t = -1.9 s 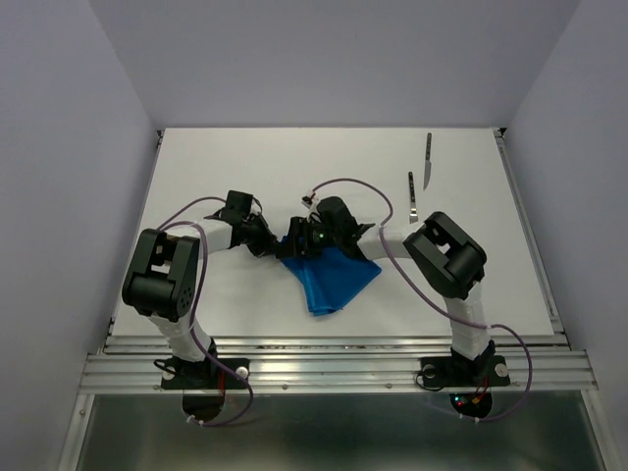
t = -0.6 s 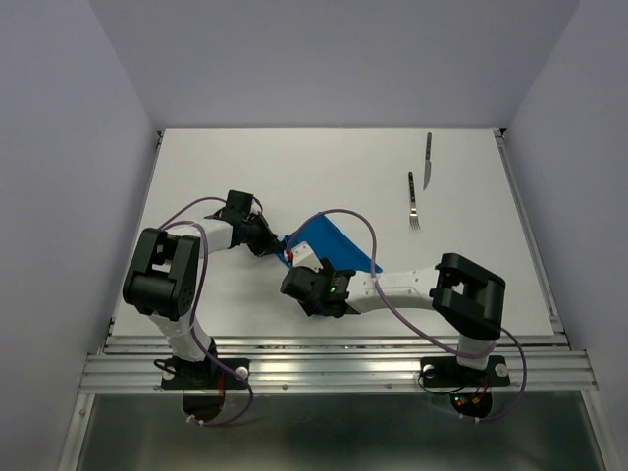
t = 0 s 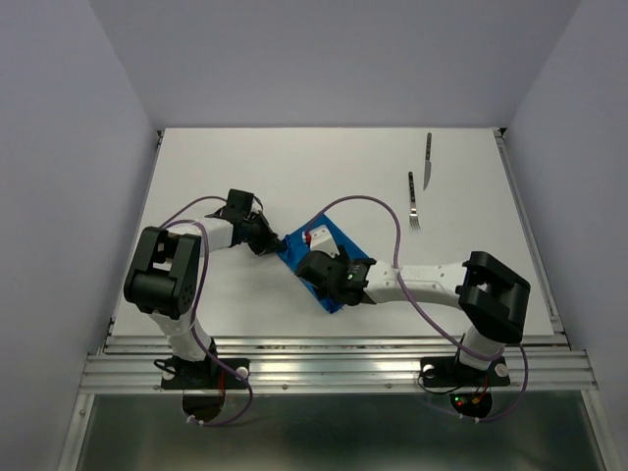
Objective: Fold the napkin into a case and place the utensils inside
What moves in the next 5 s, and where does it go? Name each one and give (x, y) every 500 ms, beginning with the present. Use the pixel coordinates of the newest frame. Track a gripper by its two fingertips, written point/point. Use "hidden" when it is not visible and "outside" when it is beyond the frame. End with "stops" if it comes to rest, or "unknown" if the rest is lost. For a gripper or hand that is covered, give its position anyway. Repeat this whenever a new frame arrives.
robot's left gripper: (285, 248)/(285, 248) (285, 248)/(285, 248) (285, 247)/(285, 247) (286, 246)/(286, 246) (287, 246)/(287, 246) (287, 246)/(287, 246) (287, 246)/(287, 246) (283, 244)/(285, 242) (281, 242)/(284, 240) (281, 236)/(281, 236) (274, 239)/(274, 239)
robot's right gripper: (323, 281)/(342, 271) (332, 284)/(349, 276) (326, 271)/(344, 266) (309, 262)/(327, 257) (293, 250)/(308, 245) (293, 249)/(303, 246) (296, 247)/(296, 247) (298, 244)/(298, 244) (301, 242)/(301, 242) stops

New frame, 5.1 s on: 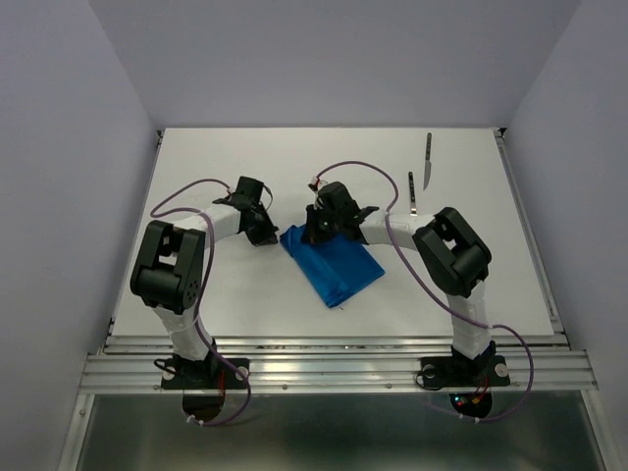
robot's left gripper: (276, 241)/(276, 241) (283, 240)/(283, 240) (286, 238)/(286, 238) (290, 237)/(290, 237) (293, 234)/(293, 234) (298, 232)/(298, 232) (302, 230)/(302, 230) (305, 233)/(305, 233) (309, 232)/(309, 232) (314, 228)/(314, 228) (313, 228)/(320, 226)
robot's right gripper: (301, 240)/(301, 240) (301, 240)/(301, 240) (302, 239)/(306, 239) (304, 230)/(316, 229) (344, 214)/(358, 214) (355, 226)/(360, 226) (354, 227)/(354, 227) stops

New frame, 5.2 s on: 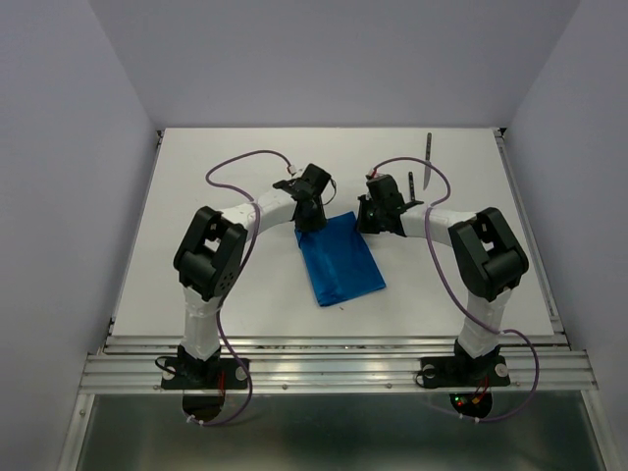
robot's right gripper: (354, 229)/(354, 229) (354, 229)/(354, 229) (354, 230)/(354, 230) (354, 231)/(354, 231) (354, 232)/(354, 232) (354, 233)/(354, 233) (350, 232)/(358, 233) (344, 236)/(345, 236) (334, 276)/(334, 276) (329, 273)/(341, 273) (322, 273)/(337, 273)

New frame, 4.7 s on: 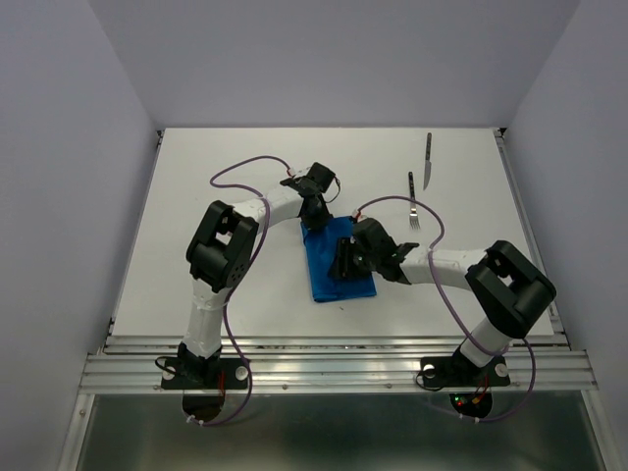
robot's left gripper: (323, 227)/(323, 227) (323, 227)/(323, 227) (323, 227)/(323, 227) (320, 227)/(325, 225) (325, 217)/(325, 217) (290, 220)/(290, 220) (298, 226)/(298, 226) (306, 226)/(306, 226) (310, 224)/(310, 224) (314, 220)/(314, 220) (317, 221)/(317, 221)

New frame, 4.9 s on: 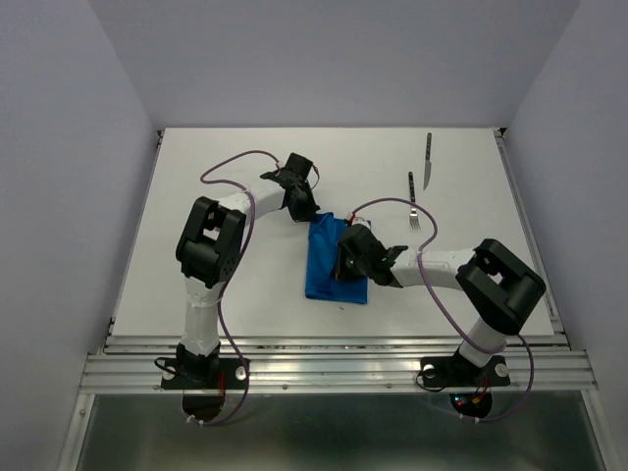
blue napkin: (338, 259) (339, 259) (338, 265) (340, 271) (341, 272) stops
robot's left gripper: (316, 220)/(316, 220) (319, 220)/(319, 220) (308, 230)/(308, 230) (306, 238)/(306, 238) (307, 238)/(307, 238) (307, 238)/(307, 238) (308, 229)/(308, 228) (302, 230)/(302, 230) (307, 243)/(307, 243) (312, 240)/(312, 240) (312, 239)/(312, 239)
robot's right gripper: (332, 274)/(332, 274) (337, 274)/(337, 274) (340, 252)/(344, 252) (327, 238)/(328, 238) (313, 237)/(313, 237) (313, 238)/(313, 238) (314, 239)/(314, 239) (310, 245)/(310, 245) (311, 248)/(311, 248) (318, 252)/(318, 252) (311, 264)/(311, 264)

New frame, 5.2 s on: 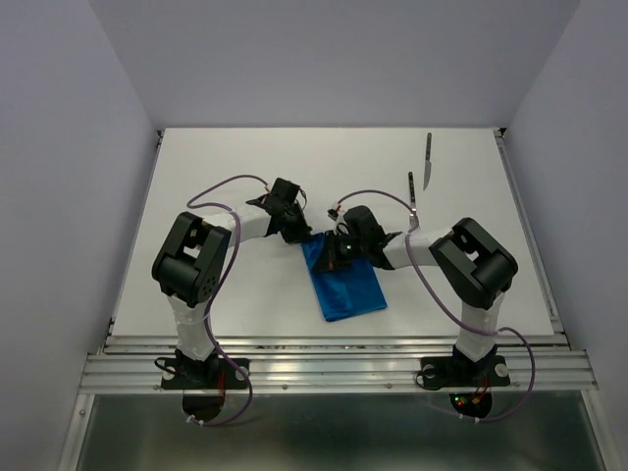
robot's right gripper: (311, 271)/(311, 271) (318, 292)/(318, 292) (323, 313)/(323, 313) (335, 308)/(335, 308) (344, 299)/(360, 296) (343, 305)/(357, 300) (351, 302)/(357, 300) (341, 291)/(358, 286) (343, 303)/(352, 300) stops

